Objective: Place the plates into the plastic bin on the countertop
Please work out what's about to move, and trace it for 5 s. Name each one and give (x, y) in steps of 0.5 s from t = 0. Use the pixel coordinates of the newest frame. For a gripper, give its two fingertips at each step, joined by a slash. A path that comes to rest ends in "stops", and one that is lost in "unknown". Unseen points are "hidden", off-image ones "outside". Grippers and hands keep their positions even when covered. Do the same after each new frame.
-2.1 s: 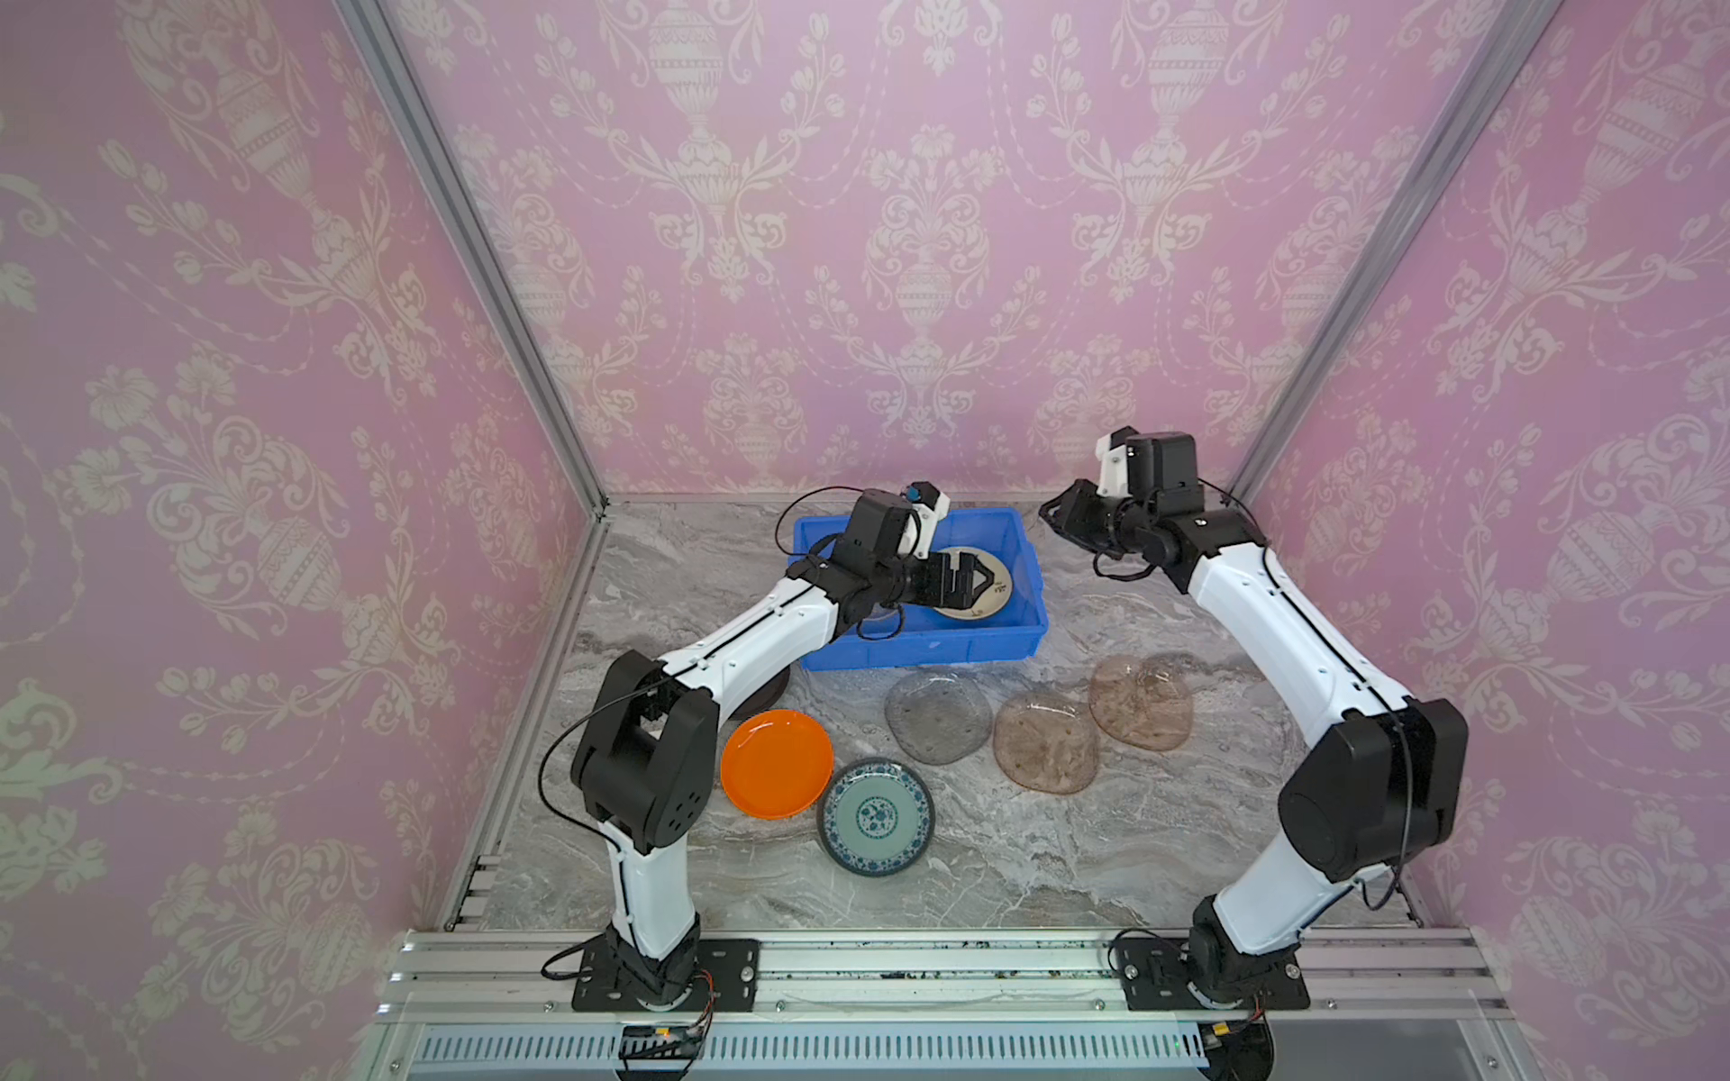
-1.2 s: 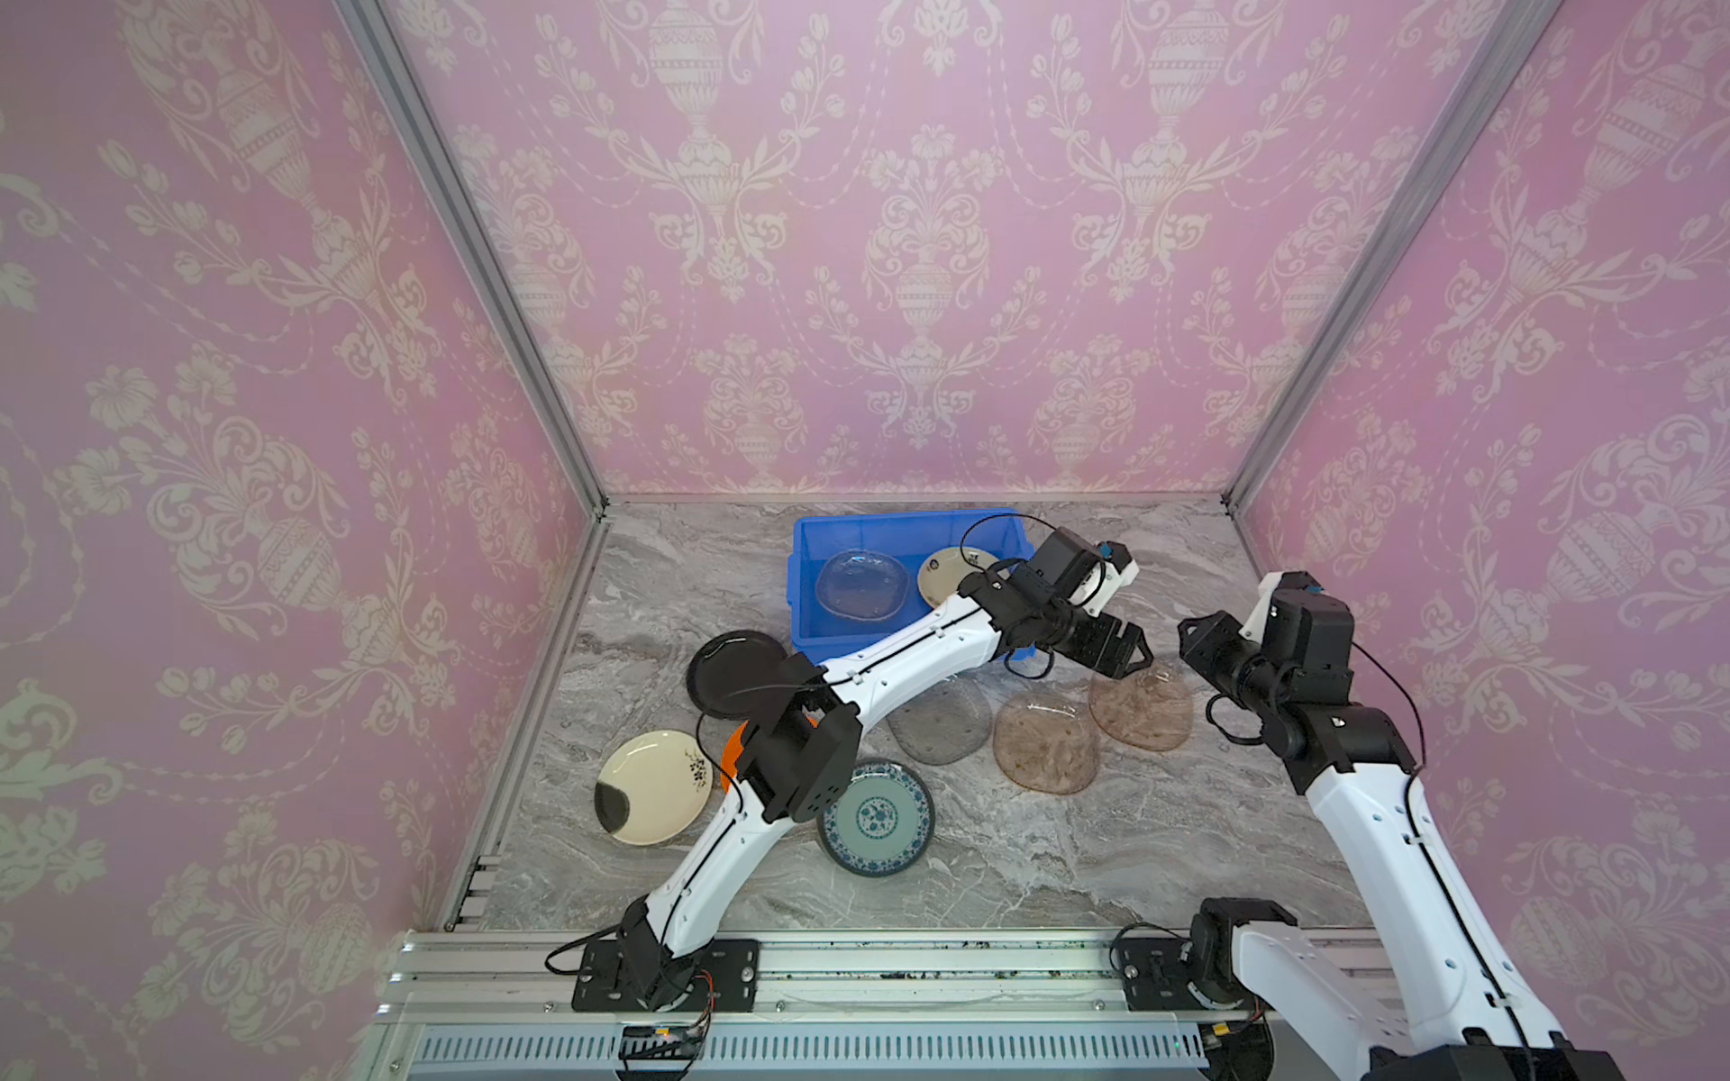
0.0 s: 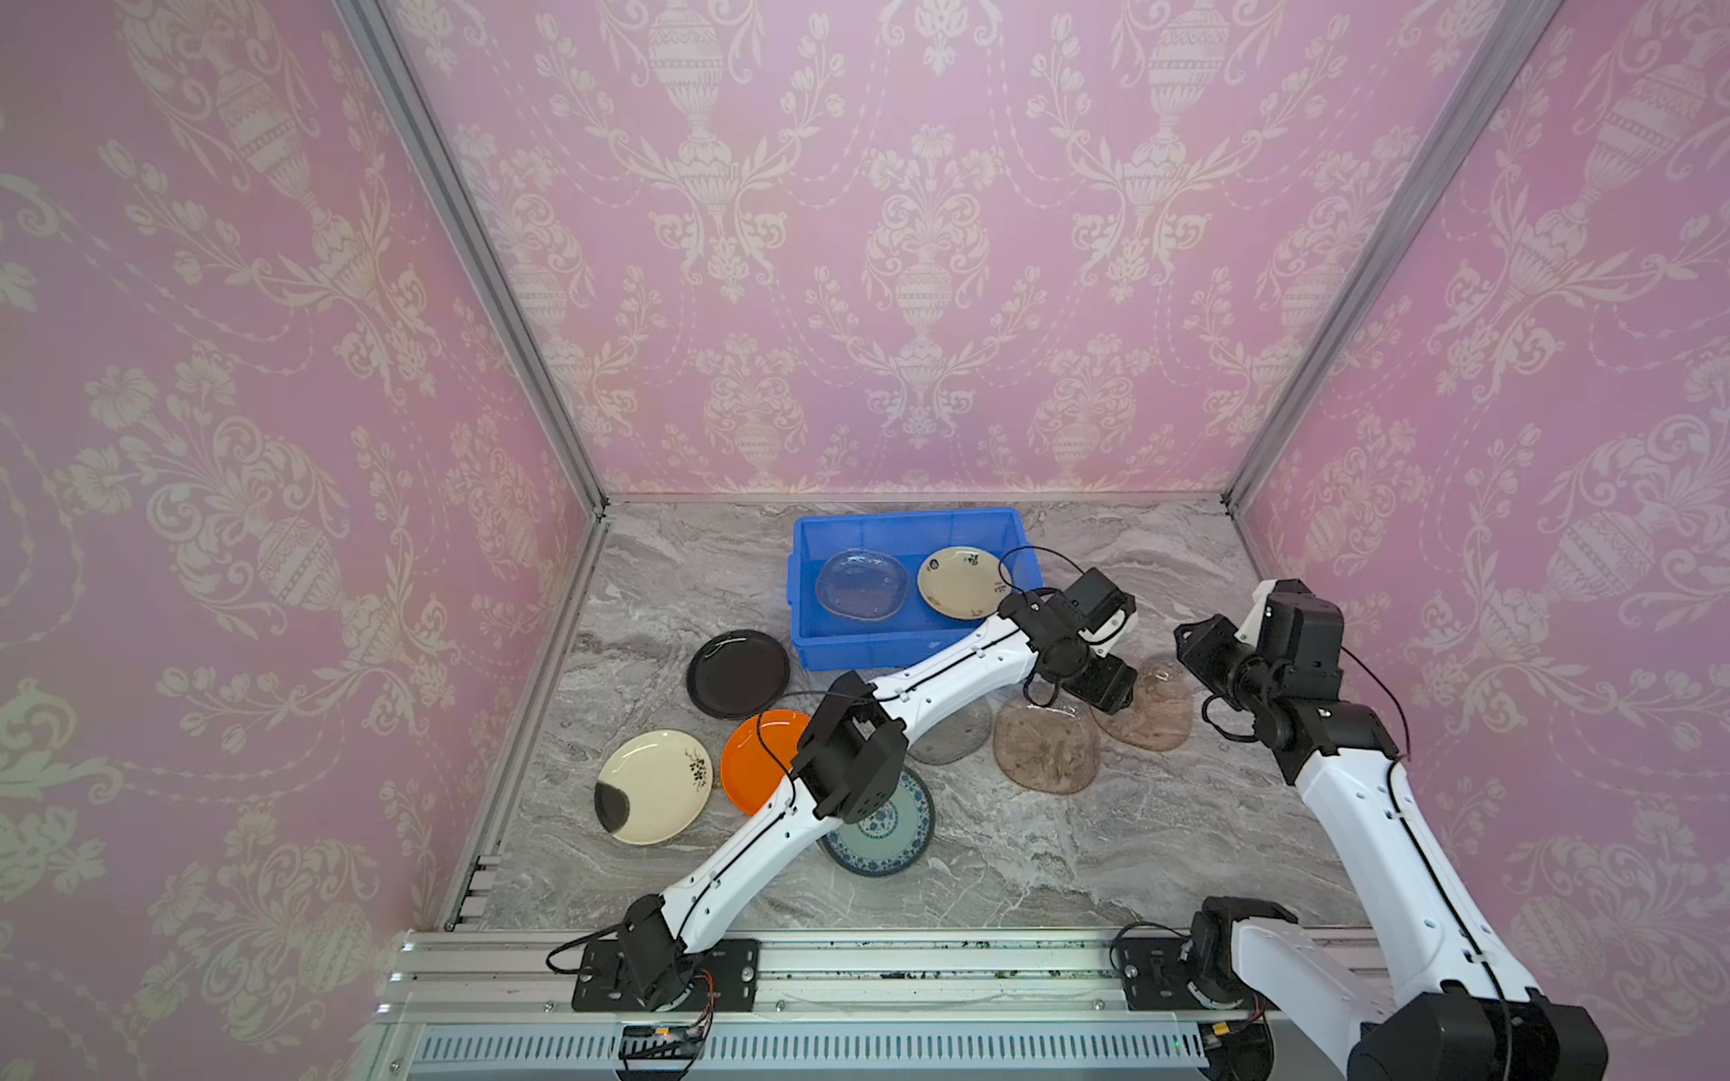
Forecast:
translucent pinkish glass plate: (1141, 703) (1141, 703) (1141, 703) (1141, 703) (1150, 706) (1151, 635) (1048, 580) (962, 561) (941, 552) (916, 559) (876, 571)
robot's left gripper: (1084, 678)/(1126, 700) (1074, 671)/(1107, 684) (1084, 676)/(1107, 684) (1090, 680)/(1103, 685) (1101, 681)/(1103, 682) (1137, 623)/(1139, 624) (999, 527)/(1001, 527) (898, 544)/(900, 544) (889, 535)/(891, 535) (876, 537)/(878, 537) (753, 568)/(809, 544)
robot's right gripper: (1179, 629)/(1189, 638) (1171, 631)/(1181, 640) (1166, 634)/(1176, 644) (1165, 636)/(1174, 646) (1172, 624)/(1182, 634) (1232, 518)/(1243, 528) (1137, 483)/(1151, 494) (1013, 541)/(1027, 550) (979, 553)/(991, 560) (961, 547)/(962, 548) (922, 557)/(922, 558)

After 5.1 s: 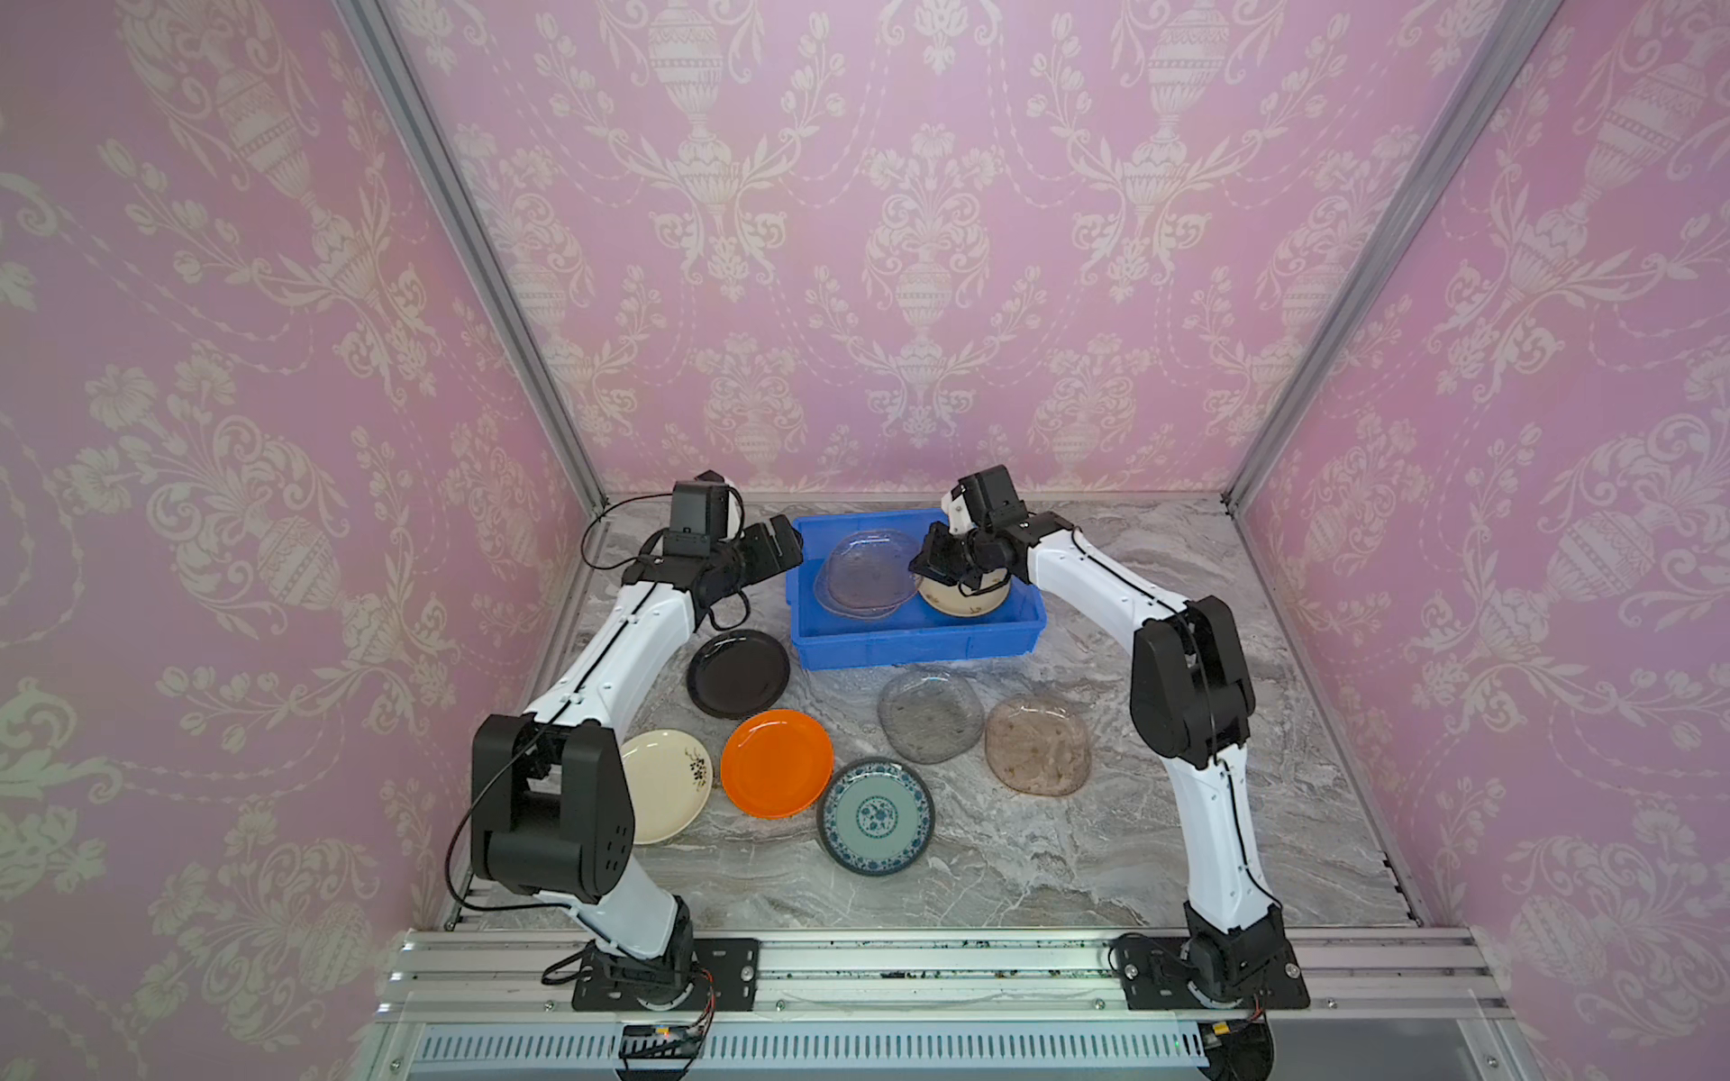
robot's left gripper: (745, 565)/(800, 540) (739, 565)/(795, 539) (739, 571)/(794, 545) (741, 572)/(795, 545) (742, 568)/(796, 540) (745, 570)/(797, 542) (745, 570)/(797, 542) (746, 572)/(798, 544) (730, 572)/(785, 545) (699, 599)/(760, 574) (669, 672)/(719, 641)
robot's right gripper: (912, 566)/(913, 566) (897, 577)/(898, 577) (893, 574)/(893, 575) (887, 568)/(896, 574) (894, 576)/(909, 585) (900, 582)/(910, 587) (898, 582)/(902, 583) (886, 571)/(897, 577) (897, 534)/(920, 542) (931, 544)/(990, 544) (918, 588)/(965, 590)

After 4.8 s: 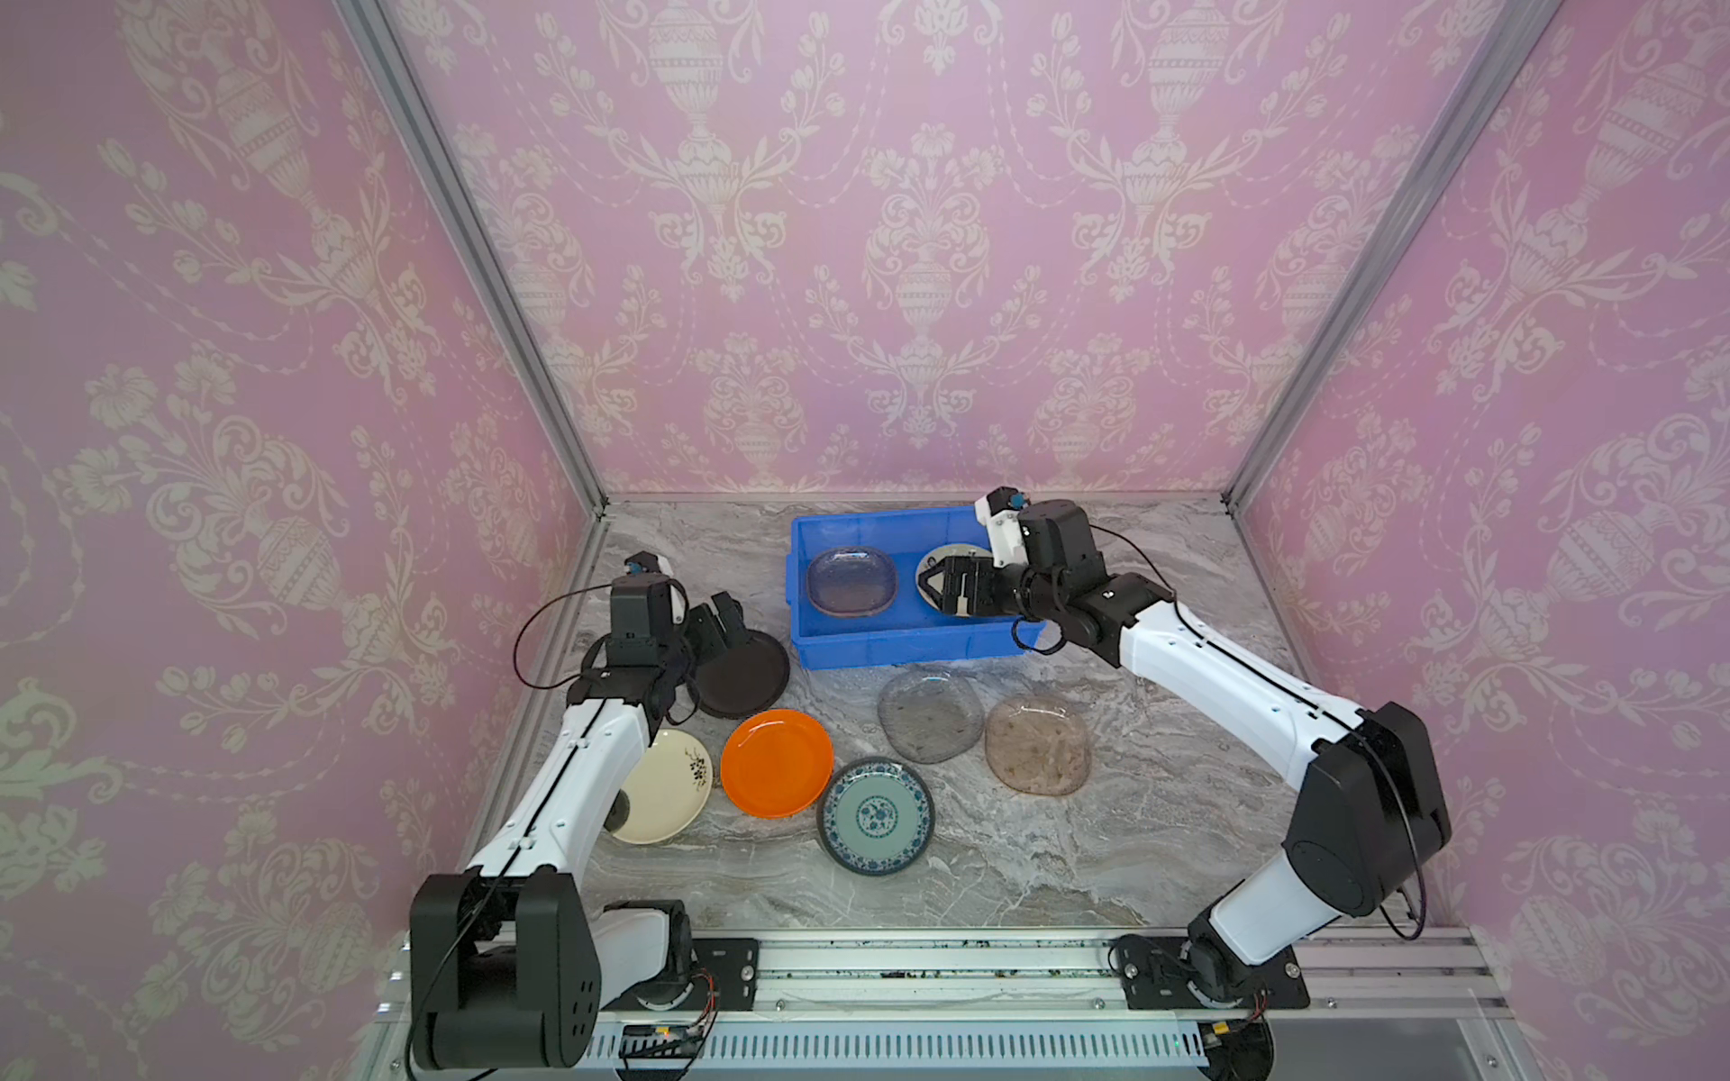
black plate: (738, 673) (738, 673) (738, 673) (743, 671) (743, 666) (728, 643) (699, 590) (775, 555) (851, 559) (861, 556) (882, 549)
robot's left gripper: (678, 635)/(738, 608) (666, 682)/(693, 657) (674, 683)/(690, 667) (689, 673)/(699, 663) (699, 672)/(705, 664) (703, 672)/(705, 670) (624, 602)/(627, 600) (732, 567)/(734, 566) (804, 559)/(806, 557) (817, 554)/(820, 552) (823, 559)/(825, 557)
robot's right gripper: (922, 578)/(975, 578) (912, 592)/(953, 596) (909, 594)/(950, 599) (906, 593)/(948, 599) (903, 593)/(944, 599) (900, 593)/(942, 600) (893, 561)/(933, 568) (873, 545)/(893, 554) (889, 565)/(896, 567) (907, 564)/(908, 564) (908, 567)/(909, 568)

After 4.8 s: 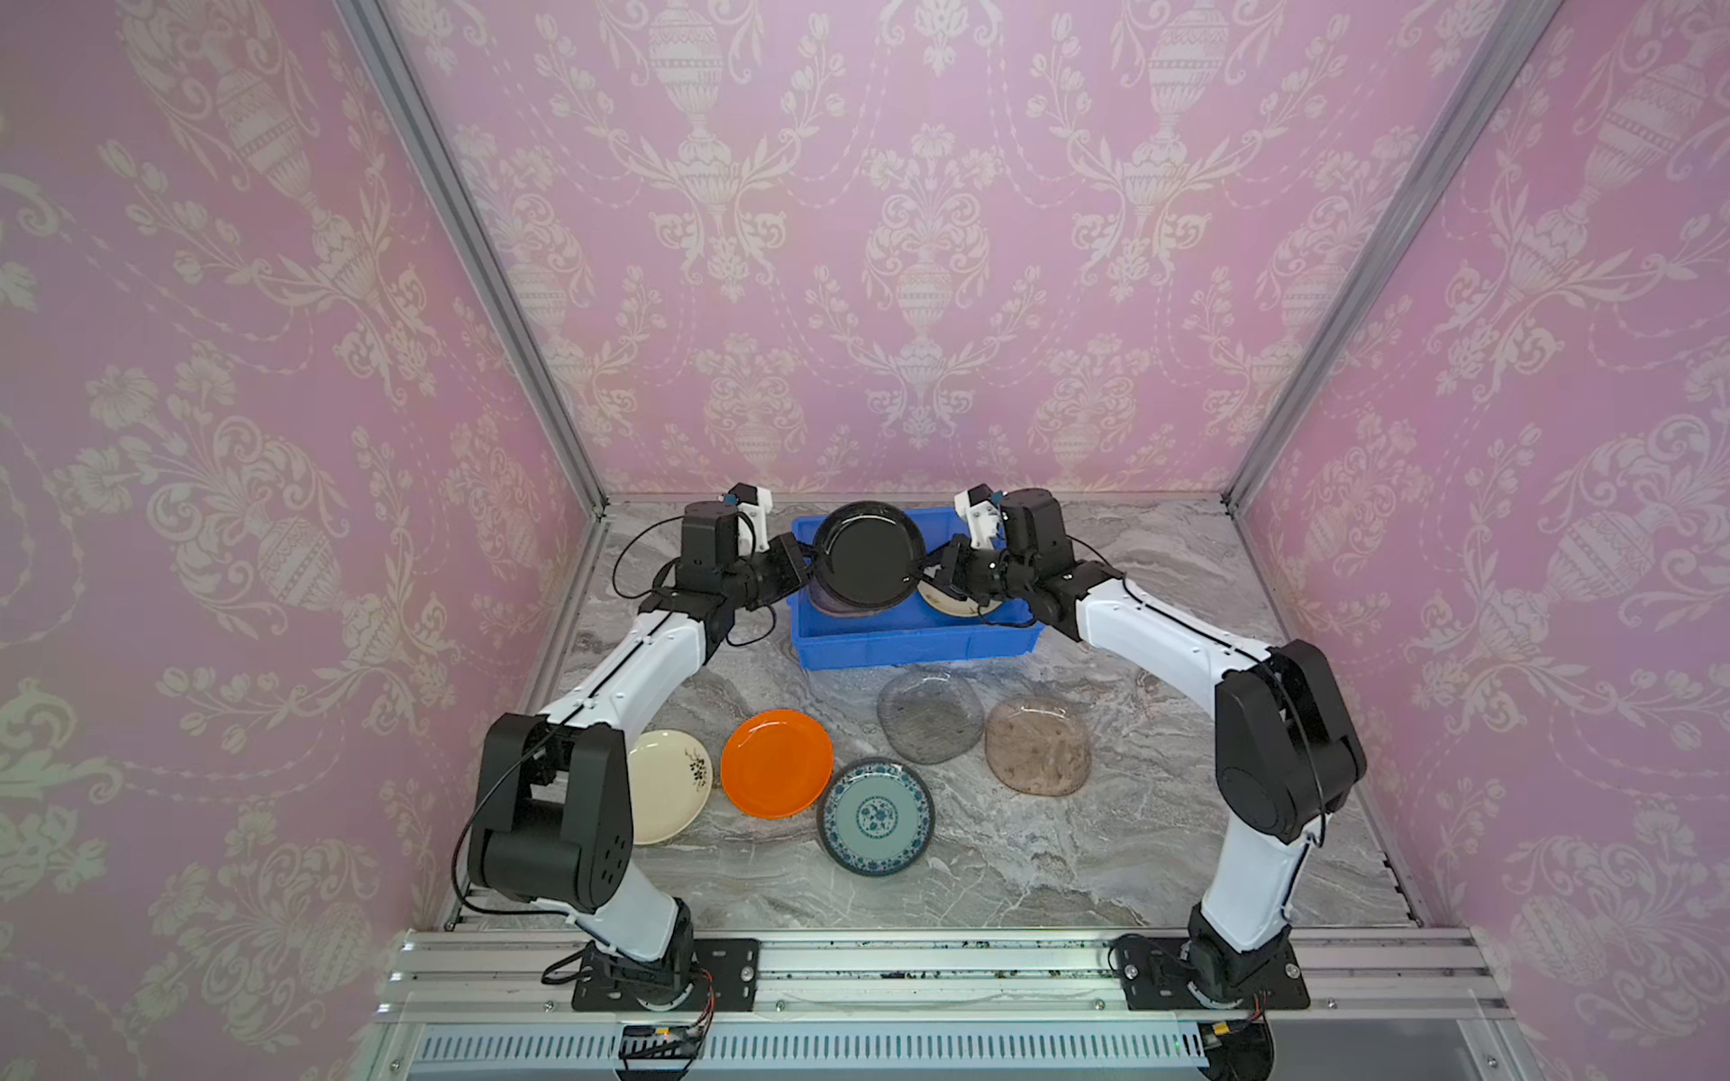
black plate: (868, 554) (904, 540) (943, 539) (962, 564) stops
robot's left gripper: (821, 557)/(825, 554) (829, 559)/(831, 557) (902, 535)/(904, 534) (924, 554)/(927, 553) (919, 566)/(921, 566) (917, 565)/(931, 560) (912, 562)/(931, 556) (916, 562)/(942, 557) (889, 483)/(948, 479) (740, 594)/(802, 575) (628, 647)/(682, 603)
robot's right gripper: (908, 567)/(908, 568) (916, 562)/(935, 575) (1022, 530)/(1043, 547) (1033, 538)/(1053, 556) (1030, 540)/(1049, 559) (1028, 539)/(1047, 558) (1027, 546)/(1046, 564) (1025, 553)/(1043, 572) (997, 558)/(1018, 570) (854, 634)/(877, 631) (741, 696)/(760, 689)

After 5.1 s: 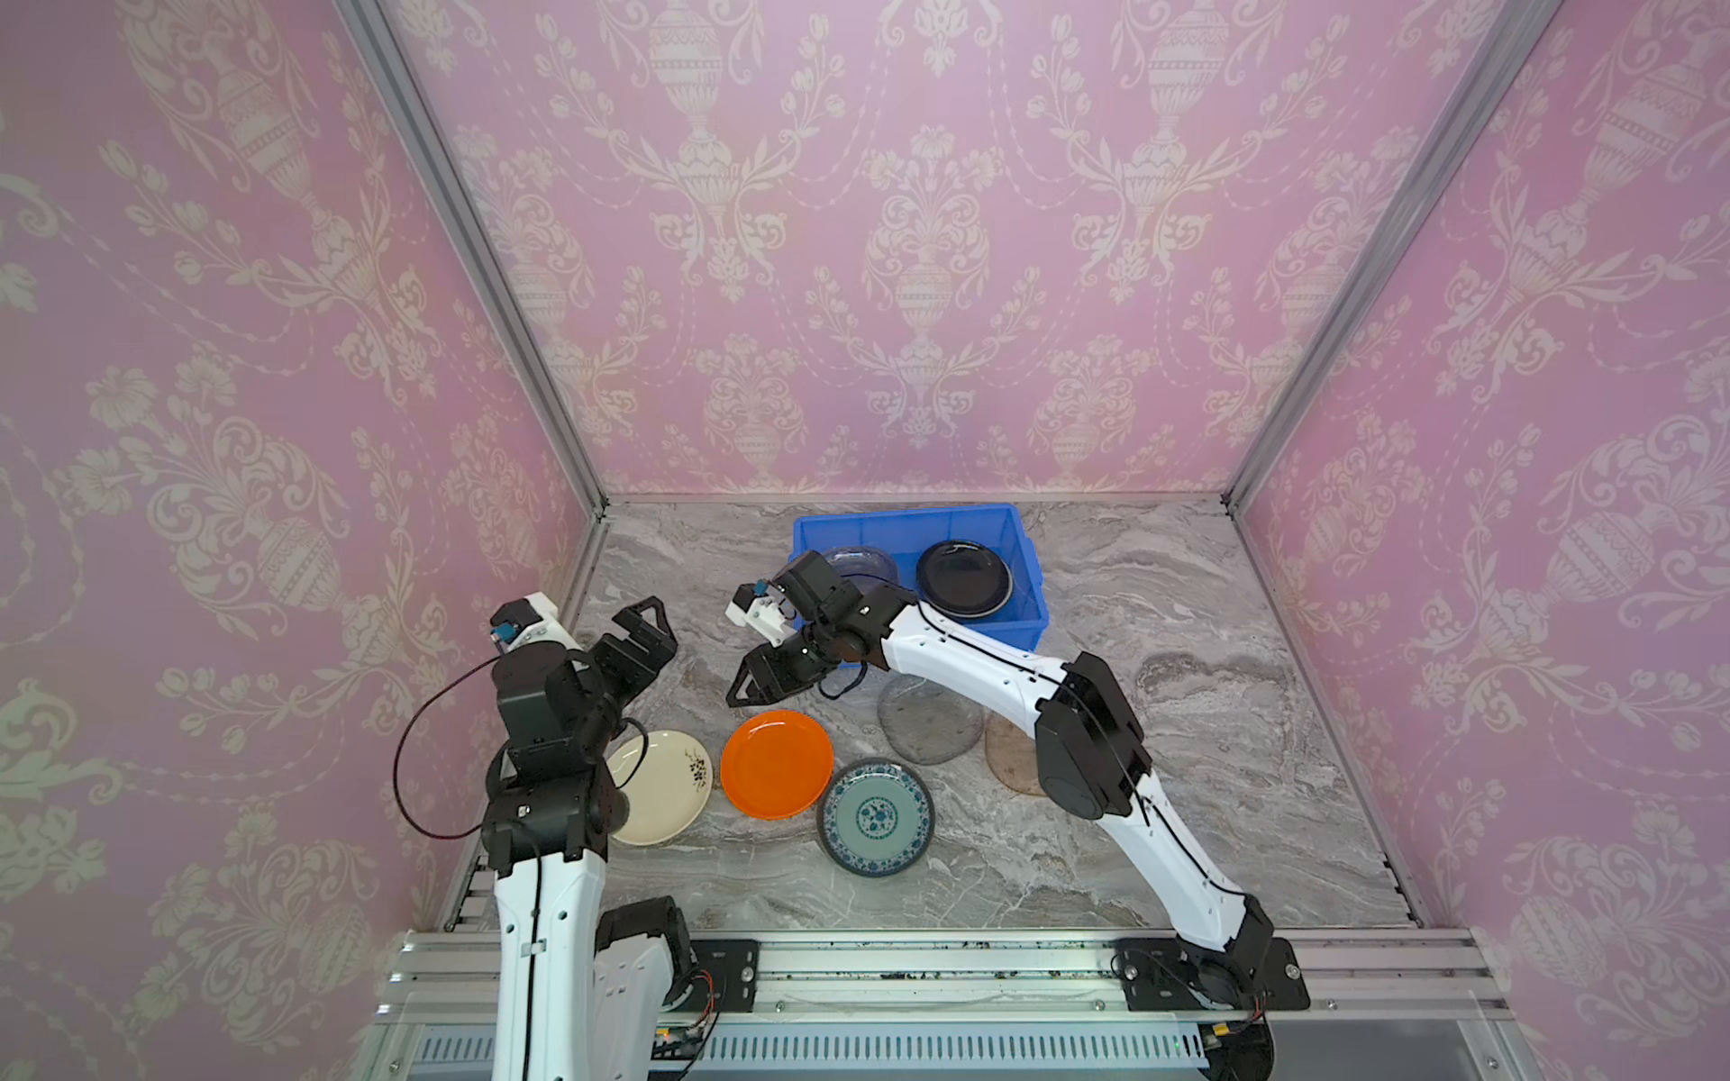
cream plate with dark patch: (654, 786) (654, 786) (654, 786) (654, 786) (654, 786) (653, 790) (658, 778) (679, 726) (740, 634) (881, 575) (900, 569)
robot's left gripper: (610, 650)/(659, 602) (619, 641)/(654, 593) (619, 641)/(655, 594) (621, 650)/(659, 604) (621, 656)/(662, 610) (619, 662)/(662, 616) (622, 661)/(666, 616) (622, 623)/(665, 580) (641, 545)/(689, 510) (751, 536)/(792, 515) (841, 558)/(858, 548)
robot's right gripper: (730, 701)/(748, 694) (699, 727)/(714, 721) (698, 736)/(713, 731) (689, 747)/(704, 743) (687, 751)/(700, 748) (694, 757)/(695, 757) (699, 757)/(700, 757) (710, 710)/(711, 710) (788, 599)/(789, 599) (934, 570)/(935, 570) (949, 563)/(950, 563)

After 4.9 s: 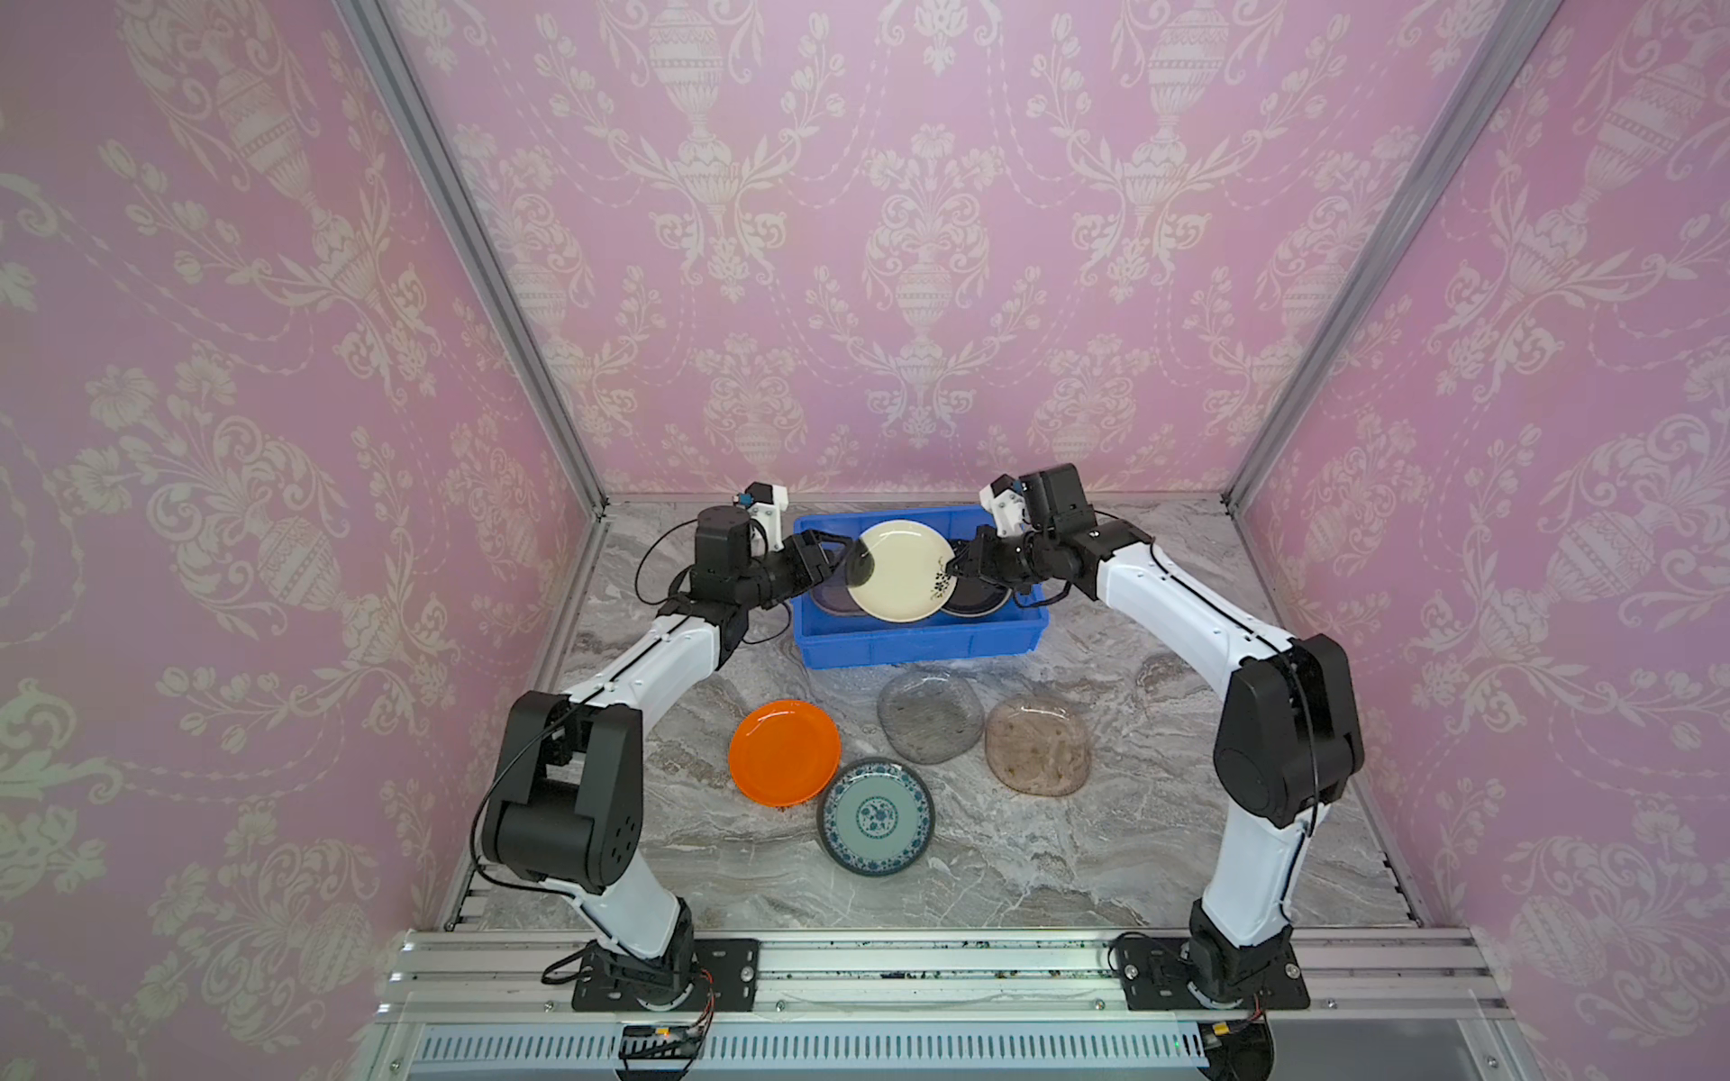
cream plate with dark patch: (900, 570) (900, 562) (916, 557) (938, 556) (952, 565) (960, 571) stops
robot's left gripper: (832, 555)/(852, 543) (858, 555)/(864, 551) (874, 550)/(877, 549) (898, 548)/(900, 547) (914, 553)/(916, 552) (924, 561)/(927, 560) (925, 560)/(928, 559) (923, 556)/(939, 552) (902, 556)/(943, 551) (908, 565)/(937, 563) (925, 575)/(933, 575)
robot's right gripper: (948, 568)/(949, 568) (948, 560)/(949, 560) (965, 552)/(977, 558) (1057, 543)/(1073, 555) (1069, 559)/(1084, 572) (1071, 560)/(1086, 573) (1068, 571)/(1082, 584) (1064, 573)/(1079, 586) stops

